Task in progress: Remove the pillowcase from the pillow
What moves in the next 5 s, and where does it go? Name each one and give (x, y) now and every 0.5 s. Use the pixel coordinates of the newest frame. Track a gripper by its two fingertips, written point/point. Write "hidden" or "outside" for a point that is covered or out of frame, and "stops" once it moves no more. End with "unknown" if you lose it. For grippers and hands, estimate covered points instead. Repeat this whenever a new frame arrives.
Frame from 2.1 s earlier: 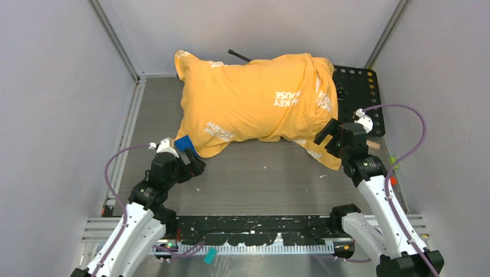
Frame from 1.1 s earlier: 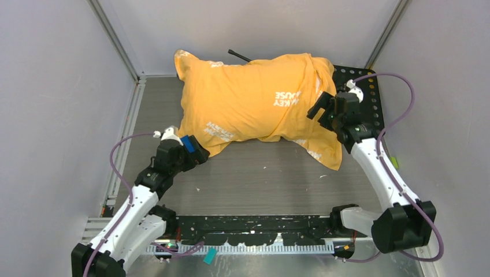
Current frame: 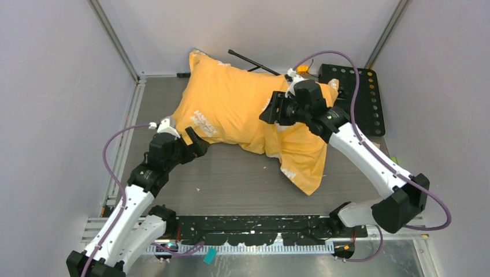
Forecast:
orange pillowcase: (254, 115) (255, 115) (255, 115) (255, 115) (255, 115) (252, 115) (242, 122) (233, 132) (233, 133) (233, 133) (226, 132)
white pillow: (253, 109) (253, 109) (253, 109) (253, 109) (253, 109) (250, 109) (240, 112) (230, 118) (230, 119) (230, 119) (221, 119)
robot's left gripper: (190, 151)/(209, 143) (207, 145)/(227, 144) (223, 140)/(244, 143) (241, 136)/(262, 143) (261, 128)/(281, 135) (267, 125)/(269, 125) (228, 123)/(229, 123) (220, 146)/(223, 146) (209, 124)/(230, 128) (237, 129)/(249, 132) (235, 133)/(236, 134)
robot's right gripper: (260, 117)/(271, 118) (292, 131)/(313, 135) (287, 142)/(309, 145) (292, 143)/(313, 147) (299, 143)/(320, 148) (303, 145)/(316, 149) (289, 144)/(307, 148) (282, 145)/(299, 151) (289, 144)/(305, 153) (290, 145)/(307, 154) (275, 141)/(282, 144)

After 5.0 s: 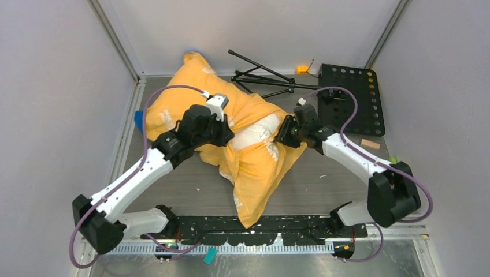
orange pillowcase: (226, 132) (196, 166) (196, 166) (206, 161) (221, 154) (223, 152) (216, 155) stops
white pillow: (220, 119) (193, 162) (193, 162) (203, 156) (218, 149) (221, 148) (214, 150) stops
robot's left gripper: (235, 135)/(235, 135) (231, 154)/(231, 154) (230, 155)/(230, 156) (228, 158)/(229, 158) (246, 119)/(247, 120) (228, 138)/(229, 138) (227, 147)/(227, 147) (228, 148)/(229, 148) (230, 150)/(231, 150) (244, 139)/(258, 145) (265, 132)/(284, 141)
robot's right gripper: (273, 139)/(279, 142) (265, 127)/(277, 131) (267, 135)/(283, 138) (269, 139)/(270, 139) (300, 137)/(301, 137) (288, 138)/(288, 138) (286, 136)/(304, 141) (277, 139)/(297, 140) (290, 153)/(299, 154) (285, 154)/(290, 155) (288, 154)/(291, 155)

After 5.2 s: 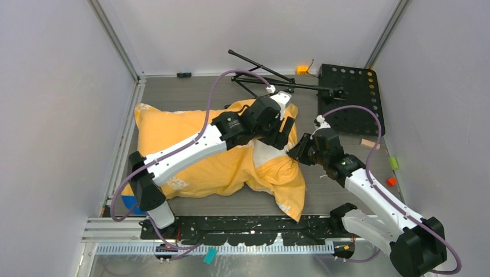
orange pillowcase: (216, 155) (216, 155) (216, 155) (202, 155) (197, 155) (194, 155) (191, 154) (187, 154) (183, 159) (181, 162) (179, 163)
white pillow: (217, 151) (217, 151) (217, 151) (204, 149) (199, 149) (196, 149) (192, 149) (187, 149) (182, 153) (182, 156) (182, 157)
robot's left gripper: (271, 134)/(288, 142) (260, 137)/(280, 144) (263, 137)/(264, 138) (246, 128)/(247, 128) (242, 130)/(243, 130) (238, 125)/(239, 125) (233, 126)/(234, 126) (225, 124)/(226, 124) (224, 137)/(225, 137) (224, 146)/(225, 146) (224, 148)/(225, 148)
robot's right gripper: (287, 154)/(290, 155) (288, 153)/(291, 154) (290, 154)/(293, 155) (282, 154)/(286, 156) (278, 155)/(281, 156) (272, 166)/(274, 166) (266, 165)/(267, 166) (264, 168)/(266, 169) (267, 153)/(281, 153) (249, 138)/(263, 136) (264, 127)/(267, 128)

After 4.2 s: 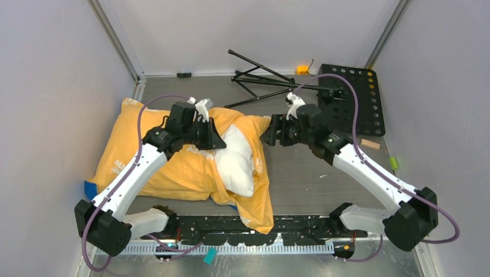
orange pillowcase: (182, 161) (180, 163) (178, 164) (179, 164) (189, 161) (199, 158) (198, 158) (200, 151) (216, 145) (225, 144) (247, 141)
white pillow: (181, 155) (182, 156) (182, 158) (184, 158) (195, 155) (204, 152) (205, 152) (207, 146) (224, 140) (236, 141) (260, 137)
robot's left gripper: (225, 145)/(225, 145) (224, 146)/(225, 146) (226, 150)/(227, 150) (224, 153)/(225, 153) (231, 129)/(232, 129) (209, 120)/(227, 120) (215, 148)/(234, 150) (183, 143)/(207, 141) (155, 142)/(181, 135) (171, 149)/(173, 147) (152, 143)/(153, 143)
robot's right gripper: (260, 139)/(275, 137) (251, 136)/(259, 135) (271, 128)/(272, 128) (268, 122)/(280, 124) (270, 122)/(287, 127) (264, 133)/(278, 141) (258, 148)/(267, 152) (262, 132)/(263, 132) (292, 126)/(293, 126) (299, 127)/(300, 128) (326, 124)/(328, 125)

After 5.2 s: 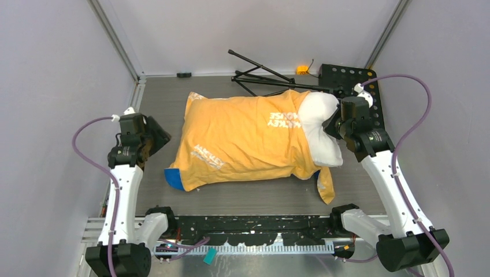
orange pillowcase: (247, 141) (244, 140) (244, 140) (251, 138) (250, 138) (248, 138) (240, 139) (230, 142) (226, 145) (226, 146) (209, 155)
white pillow: (260, 137) (256, 137) (256, 137) (264, 135) (262, 135) (261, 135) (262, 135) (266, 136) (269, 140) (262, 140) (230, 145)
robot's left gripper: (160, 144)/(170, 136) (182, 152)/(188, 147) (162, 143)/(162, 142) (159, 140)/(169, 133) (184, 154)/(194, 145) (184, 152)/(185, 152) (158, 138)/(158, 138) (137, 142)/(137, 141) (130, 150)/(130, 149) (140, 141)/(141, 140) (173, 122)/(190, 114)
robot's right gripper: (325, 124)/(327, 125) (320, 124)/(322, 125) (324, 124)/(325, 125) (334, 122)/(335, 122) (327, 124)/(328, 125) (325, 124)/(327, 124) (329, 120)/(330, 121) (342, 120)/(343, 121) (348, 123)/(349, 124) (339, 120)/(340, 121) (288, 127)/(289, 127)

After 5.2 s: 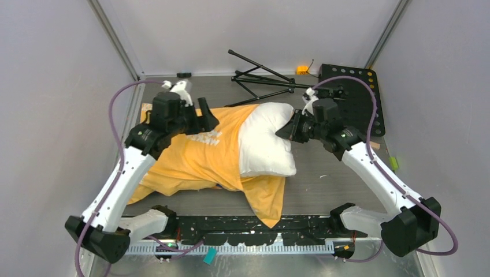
orange pillowcase: (201, 159) (188, 161) (185, 161) (182, 161) (185, 162) (182, 158) (178, 159) (176, 160) (178, 163) (177, 164) (174, 165)
white pillow: (216, 148) (208, 152) (209, 152) (215, 152) (213, 151) (216, 152) (208, 151) (202, 145) (204, 140) stops
robot's left gripper: (200, 123)/(218, 121) (234, 120)/(247, 124) (224, 121)/(229, 123) (199, 119)/(202, 119) (231, 125)/(252, 137) (259, 132)/(280, 149) (258, 144)/(260, 145) (233, 121)/(234, 121) (214, 111)/(215, 112) (212, 108)/(213, 109) (212, 103)/(213, 103)
robot's right gripper: (277, 135)/(278, 135) (270, 146)/(271, 146) (277, 146)/(278, 146) (281, 144)/(282, 144) (265, 134)/(281, 136) (318, 127)/(339, 136) (321, 132)/(341, 141) (289, 142)/(308, 148) (256, 131)/(266, 137) (255, 121)/(263, 127) (232, 142)/(245, 148)

